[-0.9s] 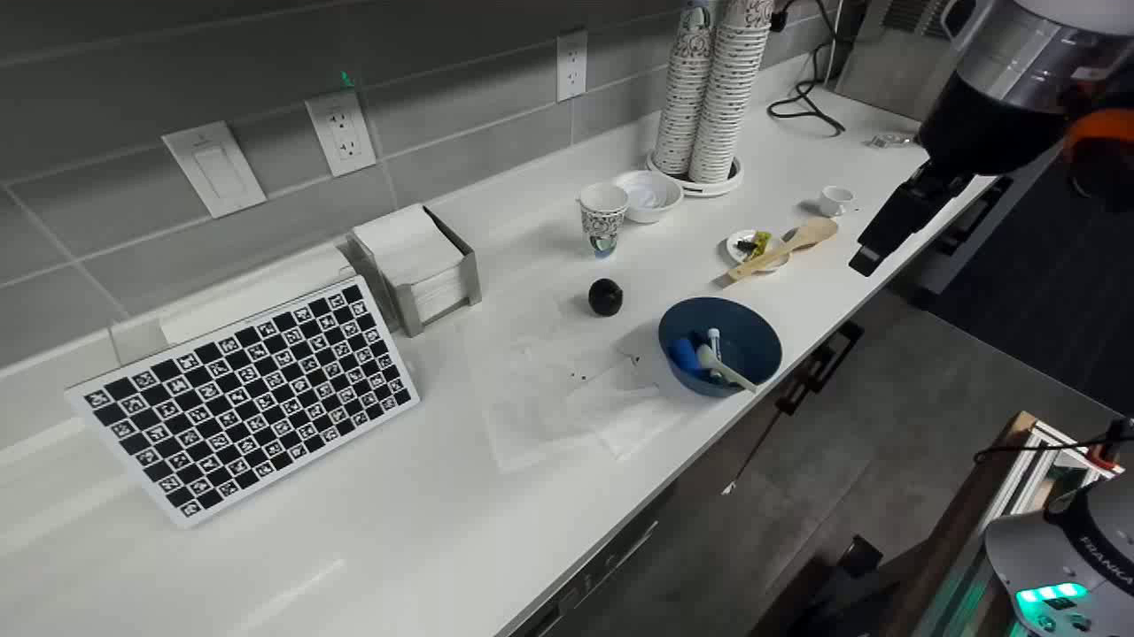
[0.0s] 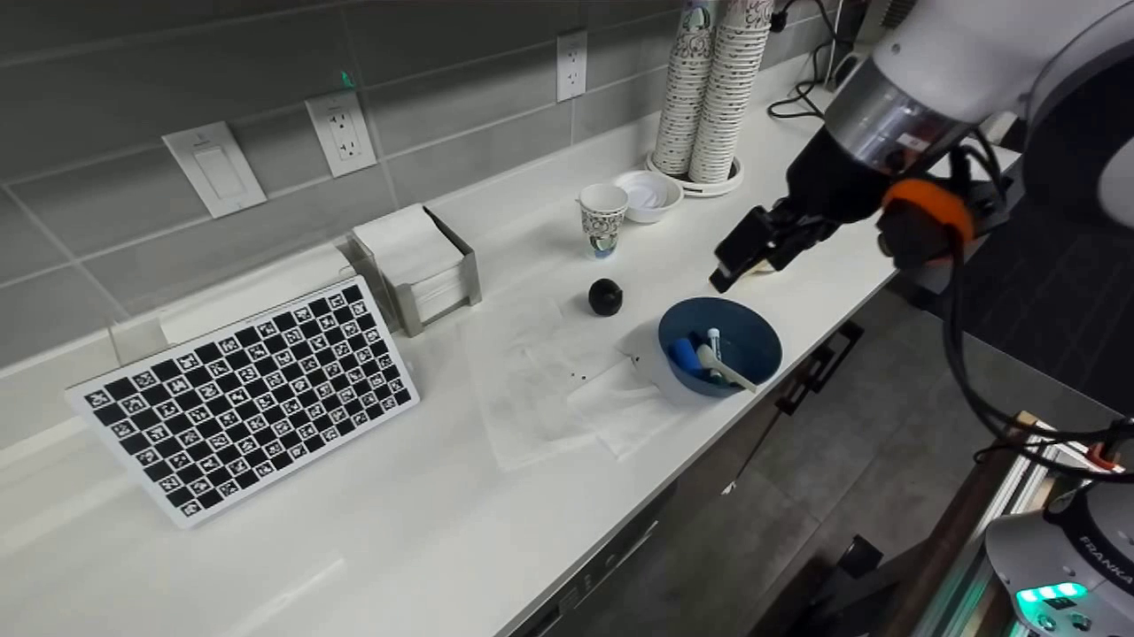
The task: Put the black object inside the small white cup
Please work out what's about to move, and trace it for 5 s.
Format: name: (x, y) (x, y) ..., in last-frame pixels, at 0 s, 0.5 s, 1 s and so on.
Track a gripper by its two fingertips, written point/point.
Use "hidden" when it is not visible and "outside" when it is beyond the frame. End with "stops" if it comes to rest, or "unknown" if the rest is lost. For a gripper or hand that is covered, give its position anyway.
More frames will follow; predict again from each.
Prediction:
black round object: (604, 297) (604, 297) (604, 297) (604, 297) (604, 297) (604, 297) (602, 296) (631, 276) (714, 219) (744, 206) (773, 193)
gripper: (774, 263)/(721, 282) (709, 304)/(659, 334) (705, 307)/(655, 335) (672, 291)/(627, 308) (643, 289)/(598, 307) (626, 297)/(591, 310) (611, 288)/(587, 296) (628, 273)/(618, 276) (732, 205)/(720, 207) (766, 196)/(753, 198) (773, 191)/(762, 191)

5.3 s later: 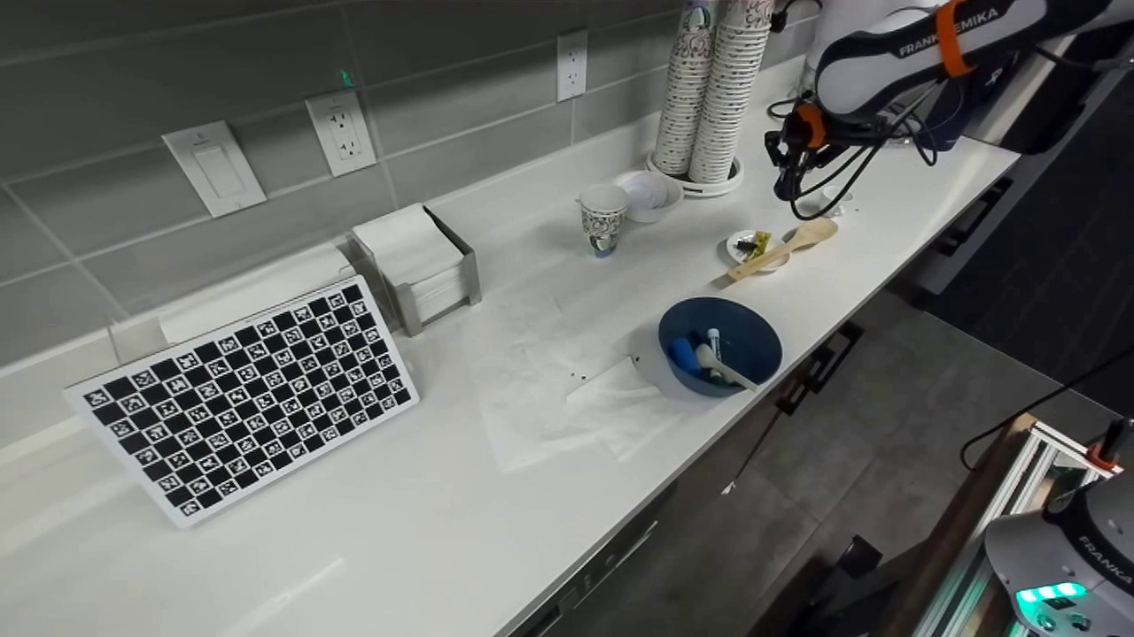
black round object: (788, 186) (817, 161) (824, 163) (839, 173) (832, 170) (840, 168) (850, 166) (857, 164) (860, 163) (855, 171) (843, 187)
gripper: (797, 180)/(785, 179) (826, 155)/(815, 154) (836, 156)/(825, 155) (849, 167)/(838, 167) (840, 164)/(829, 165) (846, 159)/(836, 160) (857, 156)/(846, 158) (868, 155)/(857, 158) (870, 154)/(859, 157) (868, 154)/(854, 159) (880, 147)/(840, 159)

